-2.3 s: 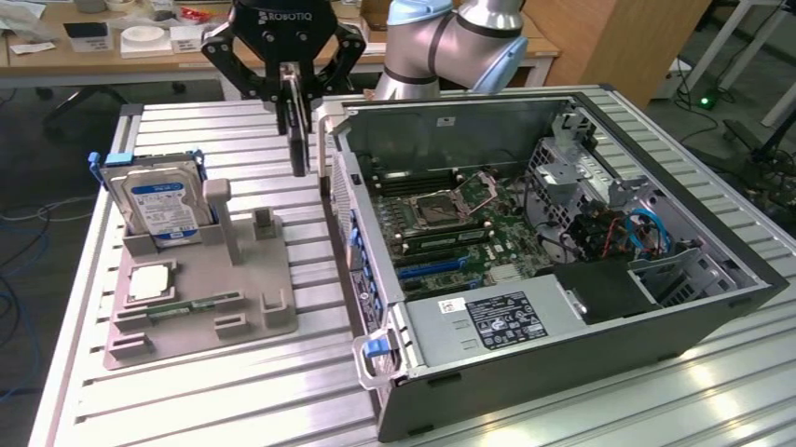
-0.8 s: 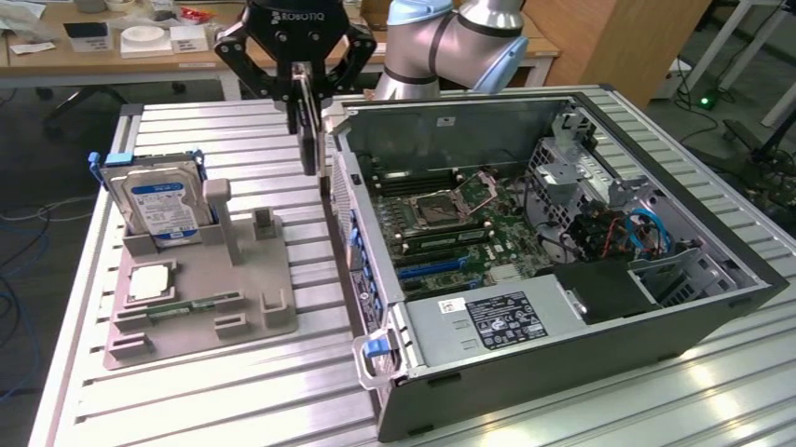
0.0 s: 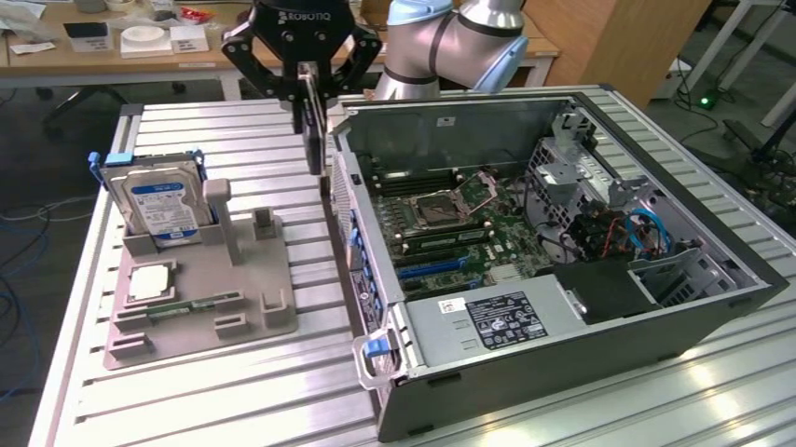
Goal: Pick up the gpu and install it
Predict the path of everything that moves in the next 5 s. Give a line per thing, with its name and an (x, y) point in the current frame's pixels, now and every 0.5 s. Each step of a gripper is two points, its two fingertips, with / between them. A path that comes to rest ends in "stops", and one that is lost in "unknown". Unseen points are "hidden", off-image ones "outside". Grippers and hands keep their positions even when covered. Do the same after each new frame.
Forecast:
black graphics card: (313, 125) (316, 125) (319, 125) (322, 125) (325, 125) (328, 125) (331, 124) (334, 124) (338, 124) (341, 124) (345, 124)
gripper: (319, 128)/(300, 129) (321, 128)/(303, 129) (324, 128)/(305, 129) (326, 128)/(308, 129) (329, 127)/(310, 129) (331, 127)/(313, 128) (334, 127)/(316, 128) (338, 127)/(319, 128) (341, 126)/(322, 128) (344, 126)/(326, 127) (348, 126)/(330, 127)

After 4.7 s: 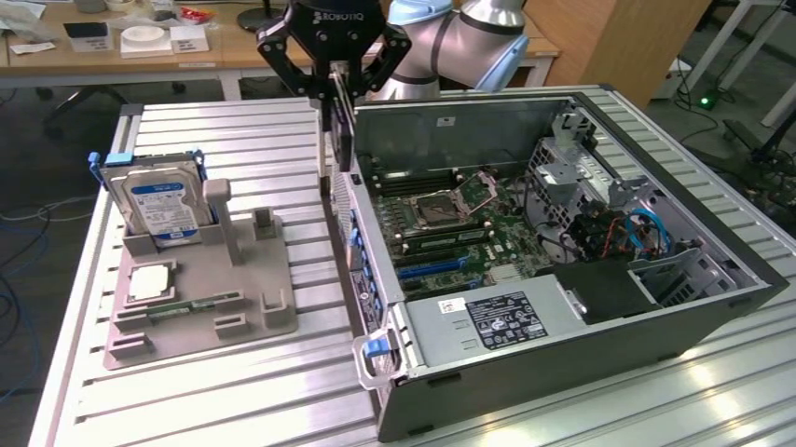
black graphics card: (342, 124) (347, 124) (351, 124) (356, 123) (361, 123) (366, 123) (370, 123) (374, 123) (377, 123) (381, 122) (385, 122)
gripper: (345, 126)/(327, 127) (349, 126)/(332, 127) (354, 125)/(336, 127) (357, 125)/(339, 126) (362, 125)/(344, 126) (366, 125)/(348, 126) (370, 124)/(352, 125) (373, 124)/(356, 125) (377, 124)/(360, 125) (380, 123)/(363, 125) (384, 123)/(367, 124)

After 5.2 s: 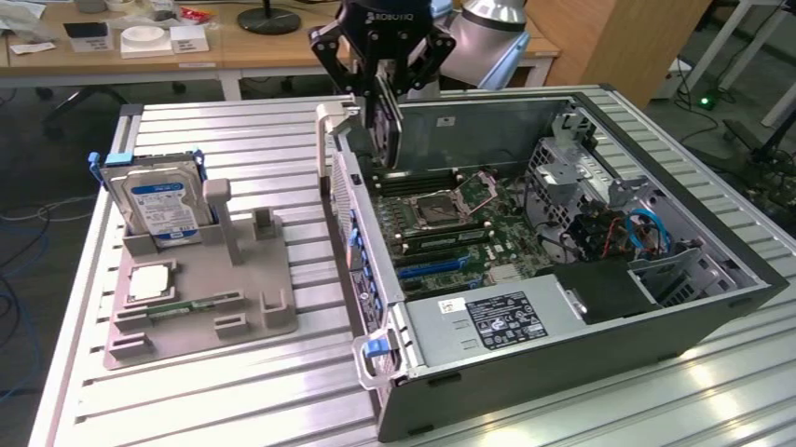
black graphics card: (387, 122) (390, 122) (393, 122) (399, 121) (404, 120) (407, 120) (411, 120) (415, 120) (418, 120) (423, 120) (427, 119)
gripper: (385, 123)/(368, 124) (389, 123)/(372, 124) (392, 123)/(375, 124) (395, 122)/(378, 123) (401, 122)/(385, 123) (404, 122)/(388, 123) (407, 122)/(390, 123) (409, 121)/(392, 123) (414, 121)/(397, 122) (419, 121)/(402, 122) (422, 120)/(406, 121)

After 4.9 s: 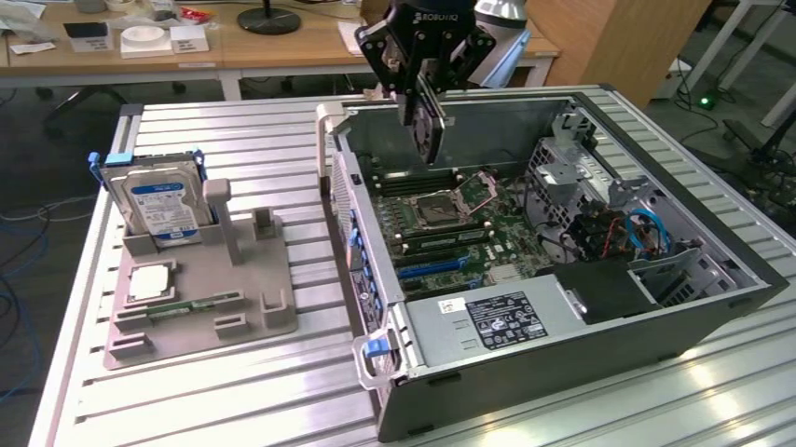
black graphics card: (427, 119) (429, 119) (432, 119) (435, 119) (438, 119) (442, 119) (447, 119) (451, 118) (455, 118) stops
gripper: (421, 120)/(405, 122) (424, 120)/(408, 121) (427, 120)/(411, 121) (429, 120)/(413, 121) (432, 120)/(417, 121) (436, 119)/(421, 120) (441, 119)/(425, 120) (445, 119)/(429, 120) (448, 119)/(432, 120) stops

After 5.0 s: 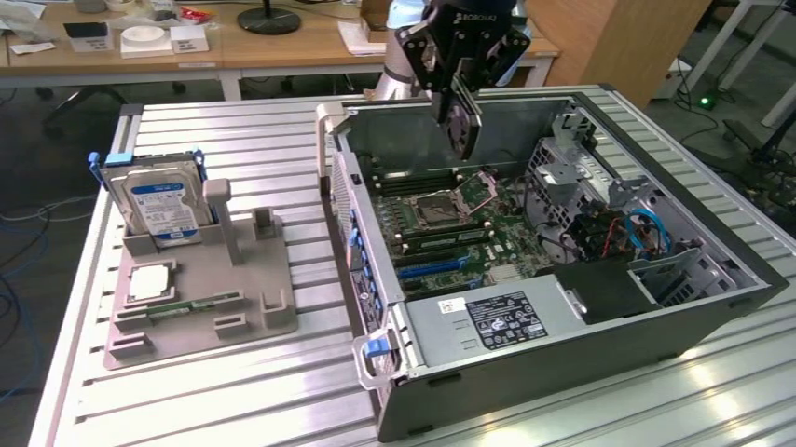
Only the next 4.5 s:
black graphics card: (461, 118) (465, 117) (469, 117) (474, 117) (480, 117) (486, 117) (493, 115) (500, 115) (505, 115) (509, 115)
gripper: (453, 118)/(438, 119) (457, 118)/(441, 119) (460, 118)/(444, 119) (464, 117)/(448, 118) (471, 117)/(456, 118) (477, 116)/(462, 117) (482, 116)/(467, 117) (489, 116)/(475, 117) (495, 115)/(481, 116) (499, 115)/(485, 116)

